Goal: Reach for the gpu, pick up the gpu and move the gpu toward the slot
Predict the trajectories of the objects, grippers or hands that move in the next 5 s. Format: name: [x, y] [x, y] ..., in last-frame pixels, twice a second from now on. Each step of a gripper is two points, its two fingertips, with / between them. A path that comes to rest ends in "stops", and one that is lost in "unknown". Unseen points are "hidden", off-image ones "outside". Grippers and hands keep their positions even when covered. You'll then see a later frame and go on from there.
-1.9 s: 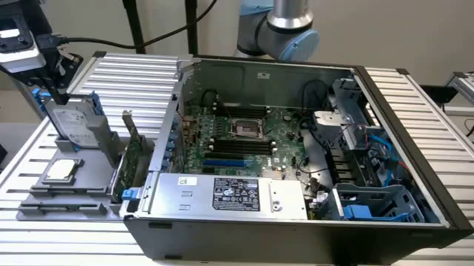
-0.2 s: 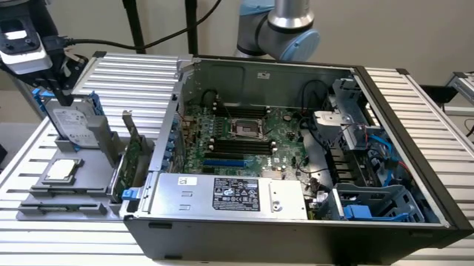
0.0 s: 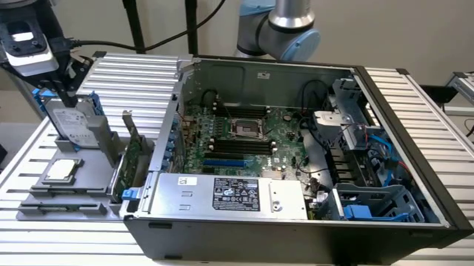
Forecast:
black two-finger gripper: [69, 106]/[74, 106] [78, 111]/[84, 110] [84, 116]/[89, 116] [90, 122]/[95, 121] [97, 127]/[103, 126] [105, 132]/[110, 131] [107, 134]/[113, 133] [107, 134]/[113, 133] [106, 134]/[114, 133] [102, 133]/[118, 132] [102, 135]/[121, 134]

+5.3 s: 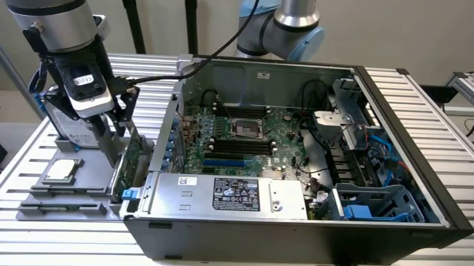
black two-finger gripper: [101, 137]/[122, 135] [105, 143]/[125, 141] [108, 148]/[128, 147] [111, 154]/[130, 152] [114, 160]/[133, 158] [116, 165]/[135, 163] [117, 167]/[135, 165] [118, 169]/[136, 167] [118, 171]/[137, 169] stops

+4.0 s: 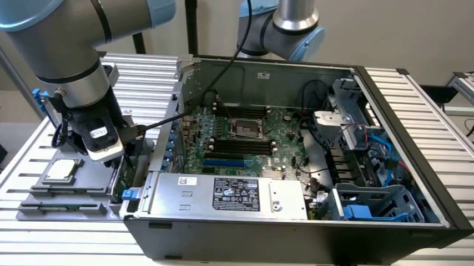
green graphics card: [128, 162] [128, 162] [127, 162] [127, 162] [126, 162] [124, 162] [121, 161] [119, 159] [116, 154] [115, 149] [115, 143]
black two-finger gripper: [118, 171]/[137, 169] [120, 172]/[136, 170] [121, 172]/[134, 170] [122, 172]/[132, 170] [123, 172]/[131, 171] [122, 171]/[129, 169] [119, 167]/[126, 166] [116, 162]/[123, 161] [113, 154]/[120, 153] [113, 146]/[121, 145] [114, 138]/[122, 136]

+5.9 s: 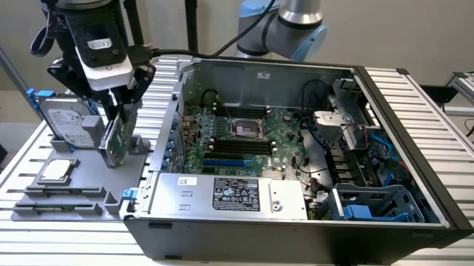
green graphics card: [119, 131] [125, 122] [132, 115] [143, 109] [155, 105] [171, 103] [186, 101] [202, 98] [217, 96] [226, 94] [236, 94]
black two-finger gripper: [116, 123]/[125, 121] [121, 112]/[131, 110] [128, 103]/[139, 101] [140, 97]/[151, 96] [152, 92]/[164, 91] [168, 91]/[180, 91] [183, 90]/[196, 90] [198, 89]/[211, 90] [213, 89]/[225, 90] [221, 88]/[233, 88] [232, 87]/[243, 88]

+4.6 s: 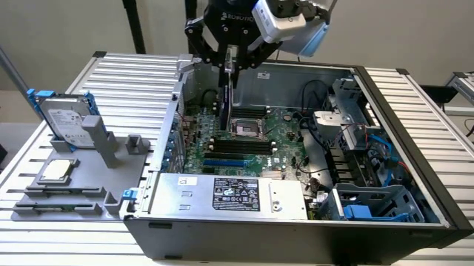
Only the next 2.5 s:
green graphics card: [227, 93] [238, 94] [250, 96] [263, 98] [268, 99] [273, 100]
black two-finger gripper: [223, 87]/[234, 88] [234, 87]/[245, 88] [246, 88]/[257, 90] [258, 90]/[269, 92] [264, 91]/[274, 93] [270, 92]/[280, 94]

